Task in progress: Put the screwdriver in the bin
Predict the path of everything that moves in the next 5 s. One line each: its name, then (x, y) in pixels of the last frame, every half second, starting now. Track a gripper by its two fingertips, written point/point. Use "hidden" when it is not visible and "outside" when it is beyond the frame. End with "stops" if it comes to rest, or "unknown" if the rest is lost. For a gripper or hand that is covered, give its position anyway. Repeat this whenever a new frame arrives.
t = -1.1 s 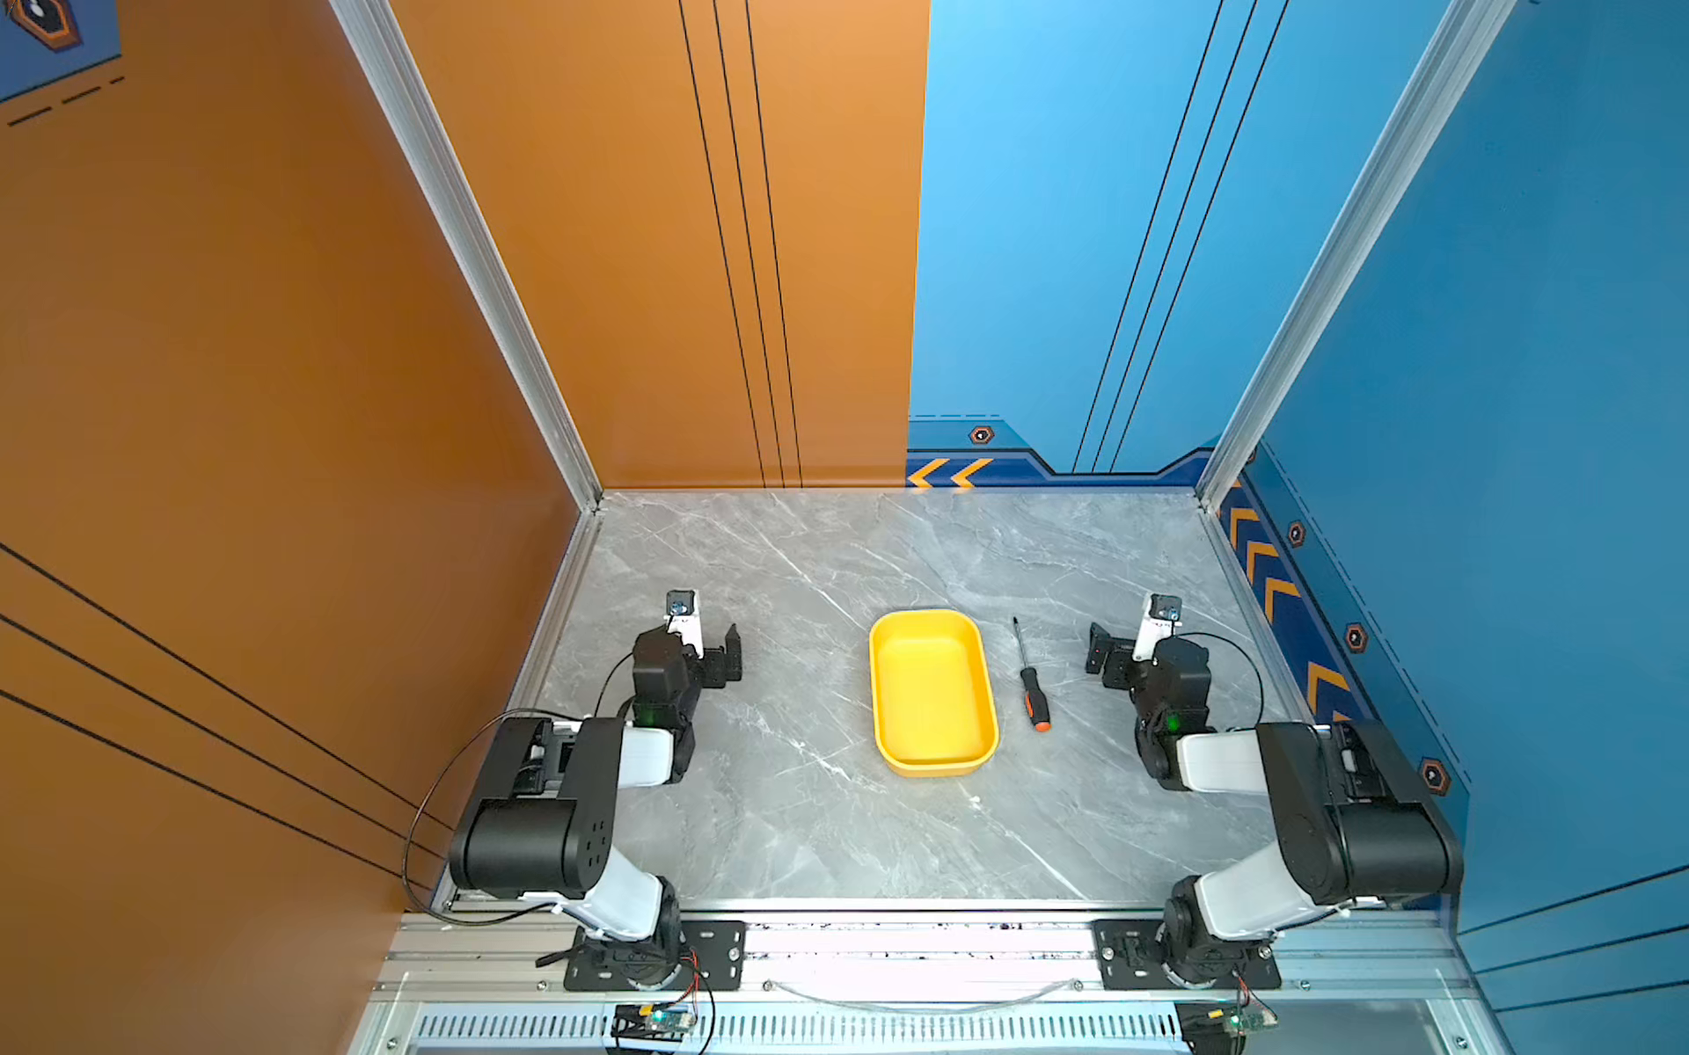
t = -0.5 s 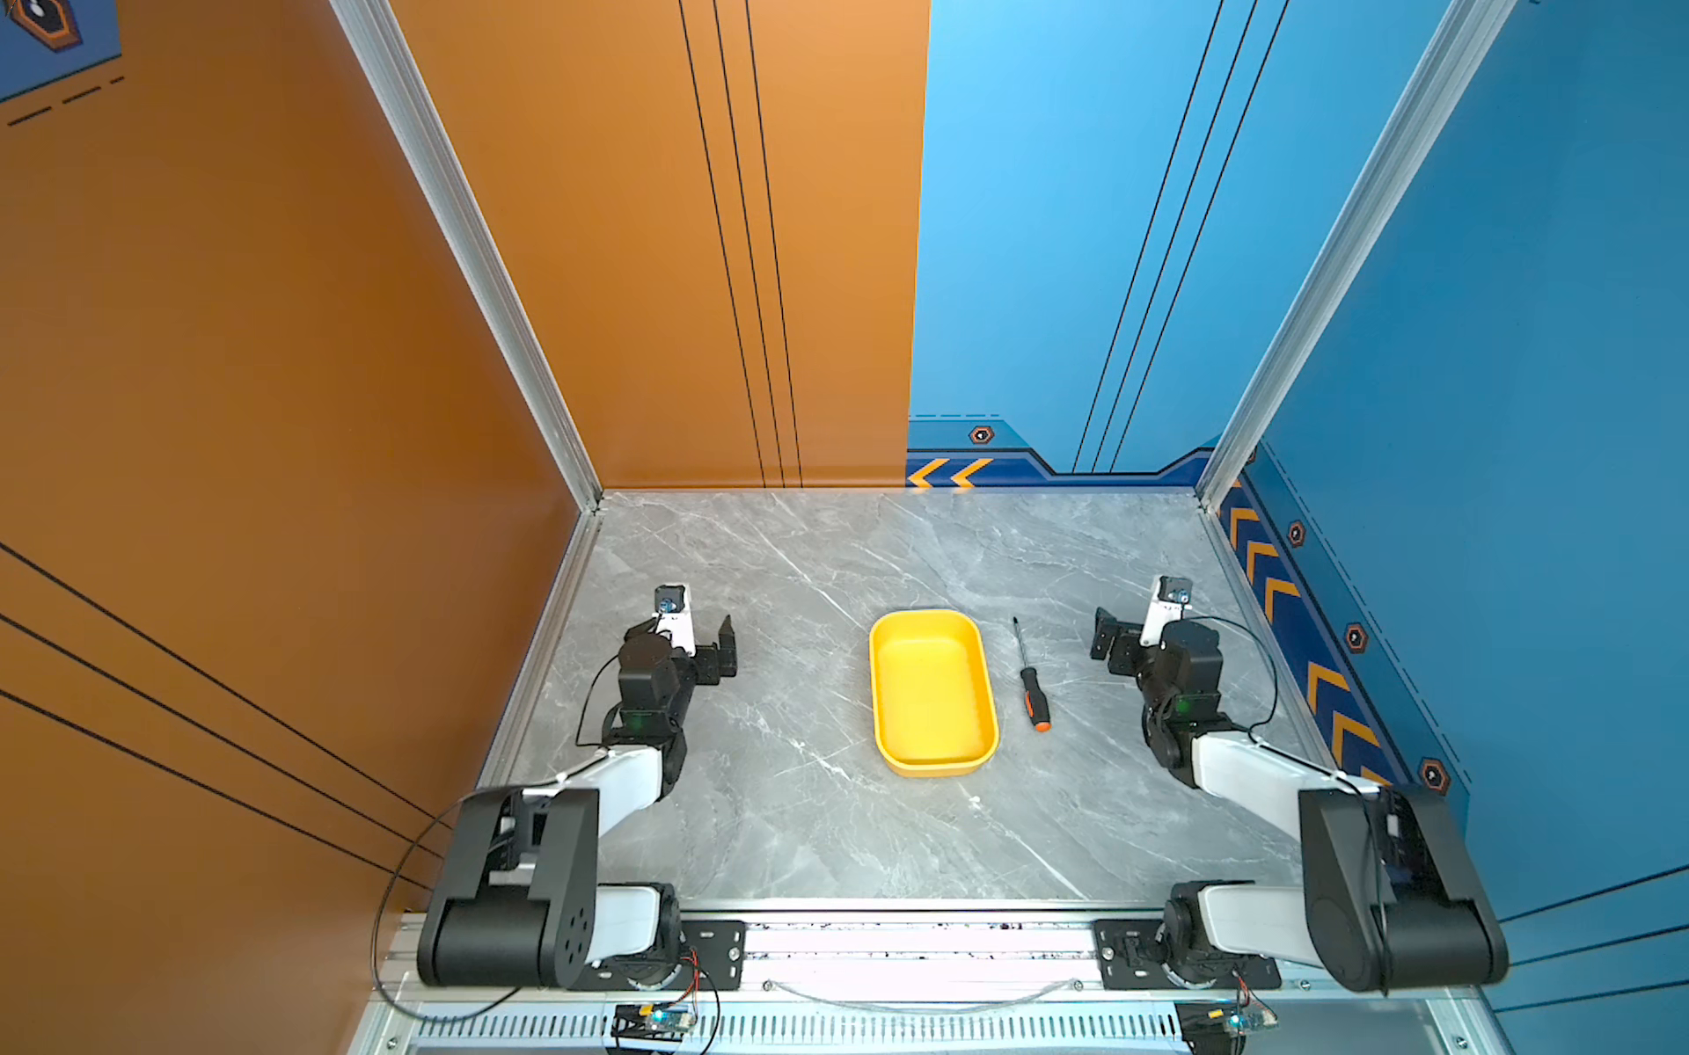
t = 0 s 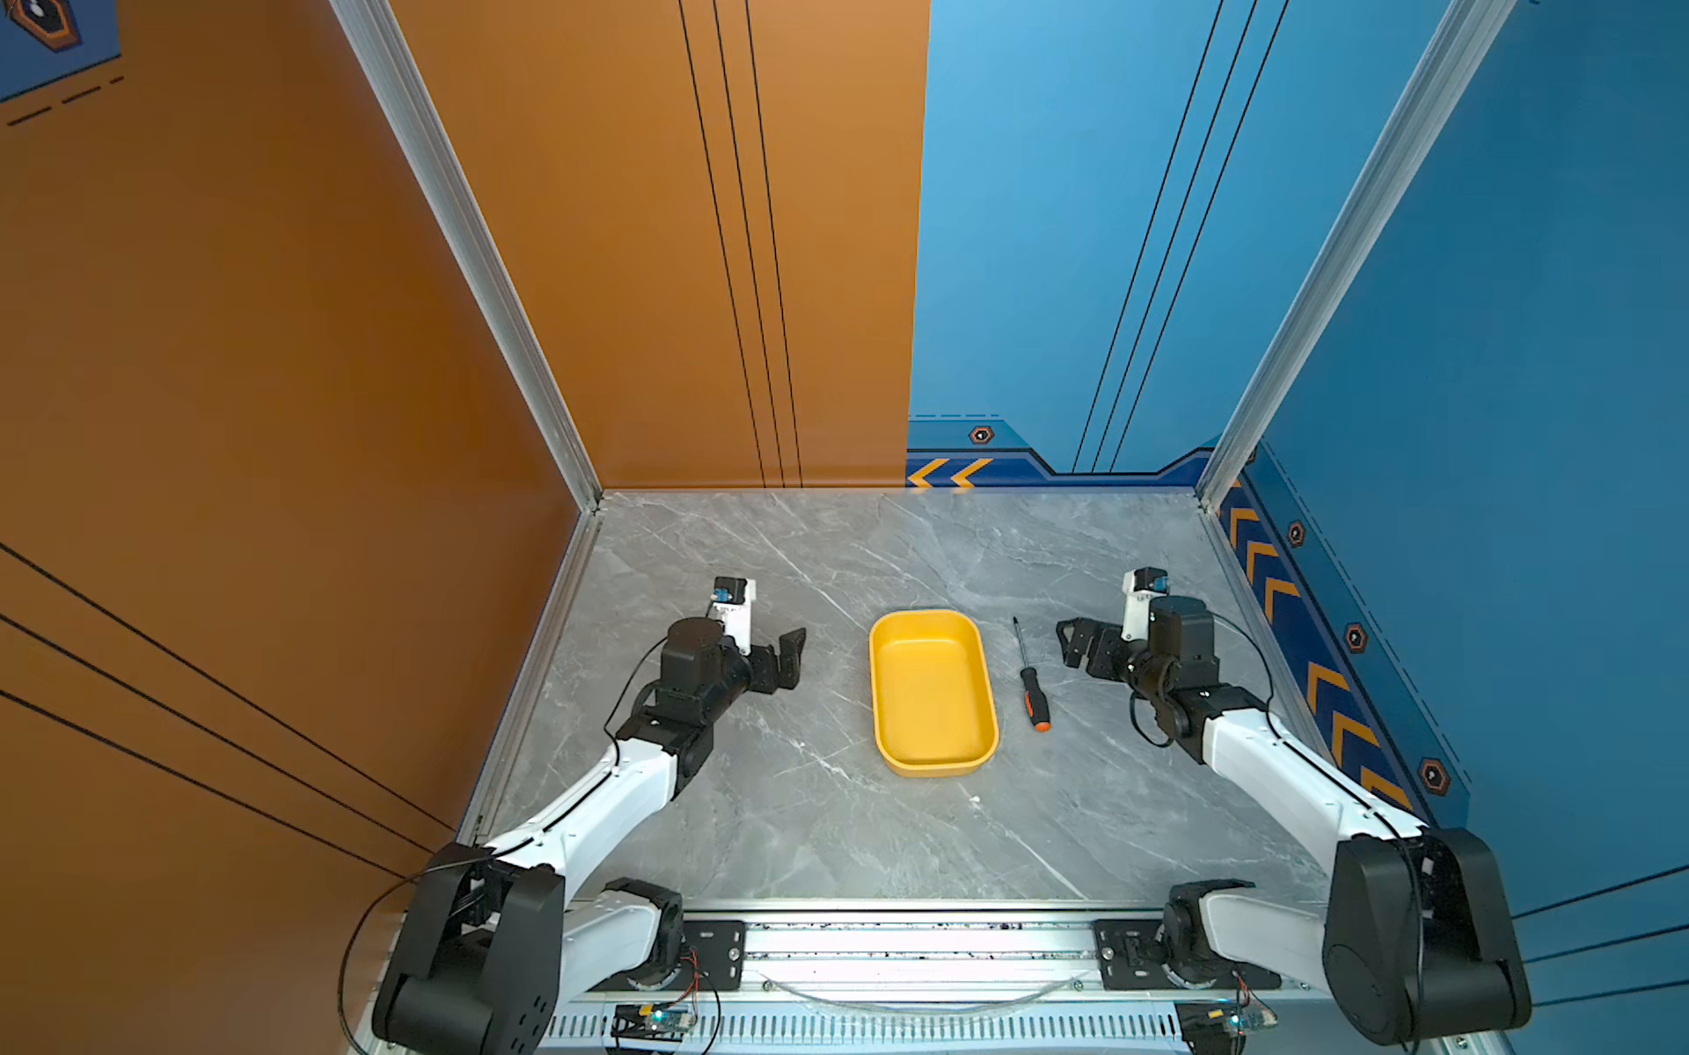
screwdriver with black and orange handle: (1029, 678) (1029, 678) (1029, 678) (1029, 678) (1029, 678) (1031, 662) (998, 639) (934, 667) (918, 687) (918, 701) (918, 704)
left gripper: (794, 686)/(802, 641) (823, 715)/(834, 675) stops
right gripper: (1066, 665)/(1061, 628) (1024, 717)/(1016, 683) (1021, 723)/(1019, 691) (1023, 716)/(1031, 689) (1026, 710)/(1042, 698) (1024, 696)/(1043, 689) (988, 682)/(1009, 677) (924, 705)/(945, 702) (908, 723)/(929, 720) (908, 735)/(929, 732) (907, 738)/(930, 736)

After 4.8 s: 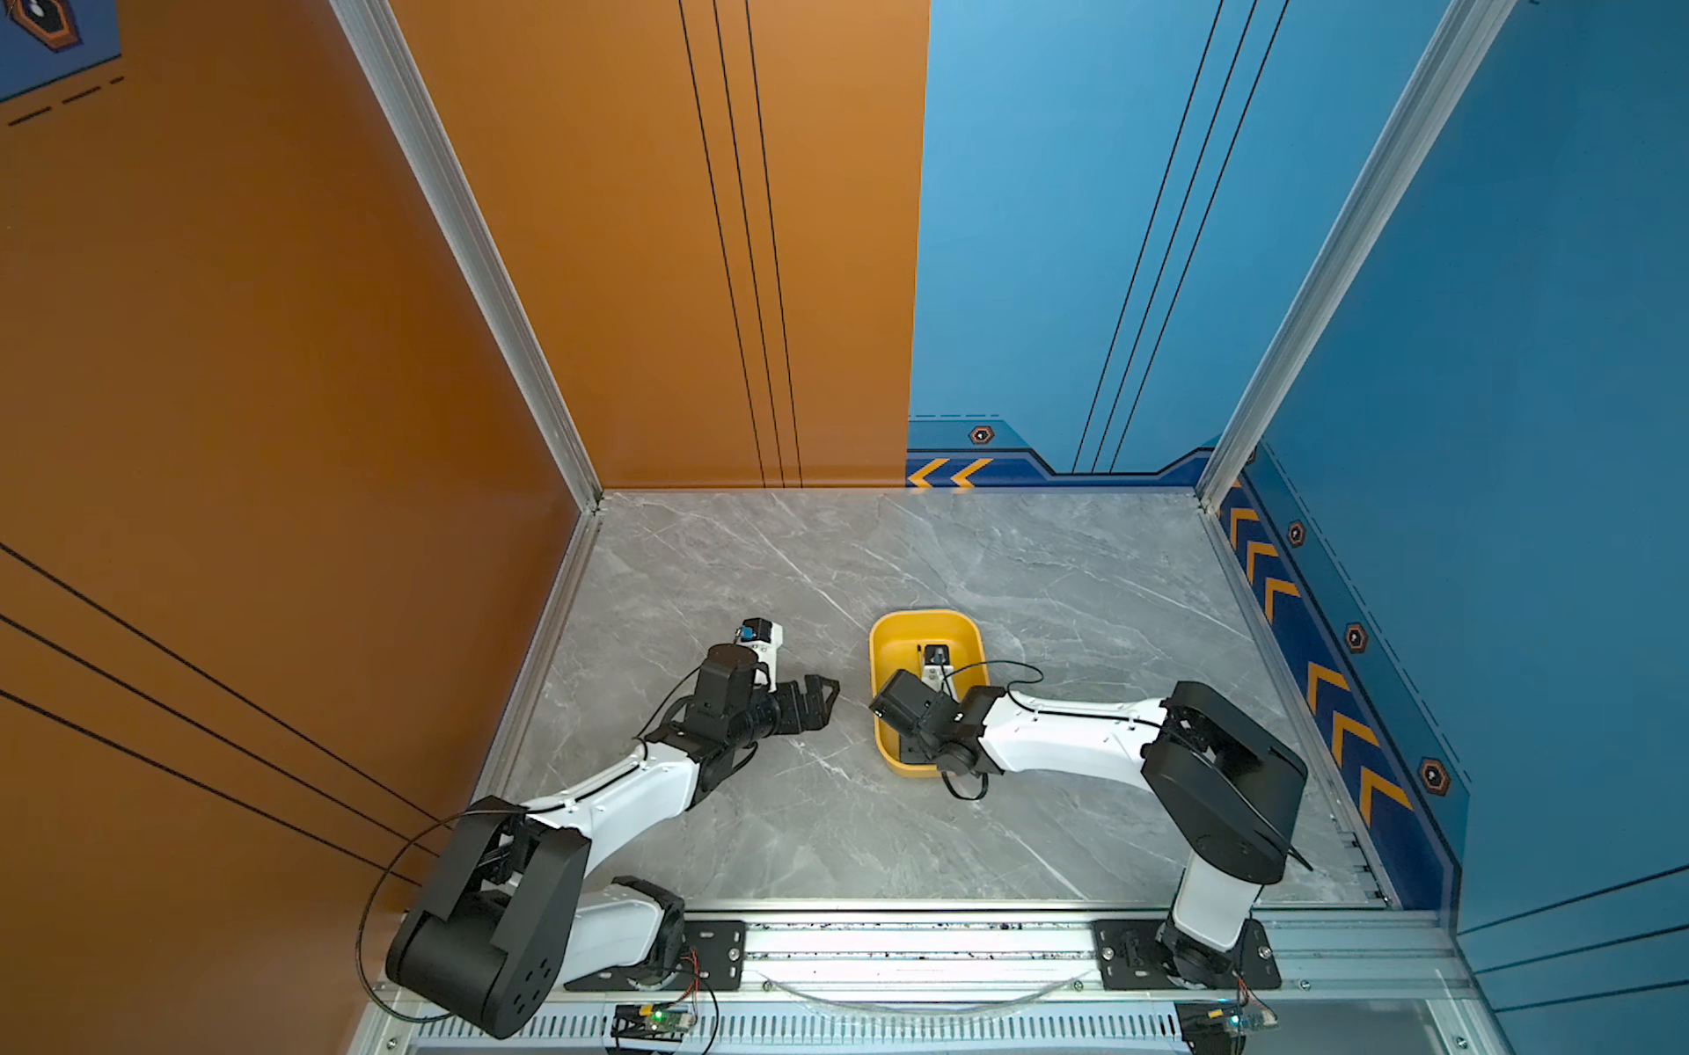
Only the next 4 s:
left gripper: (826, 725)/(839, 686) (826, 725)/(839, 686) (824, 725)/(835, 686) (817, 699)/(827, 656) (791, 675)/(797, 631) (741, 666)/(741, 626) stops
right gripper: (908, 738)/(929, 736) (905, 734)/(932, 731) (903, 712)/(932, 705) (1007, 691)/(1006, 648) (1110, 676)/(1115, 635) (1108, 698)/(1111, 658) (1100, 680)/(1103, 638) (1092, 680)/(1098, 638) (1090, 670)/(1095, 630)

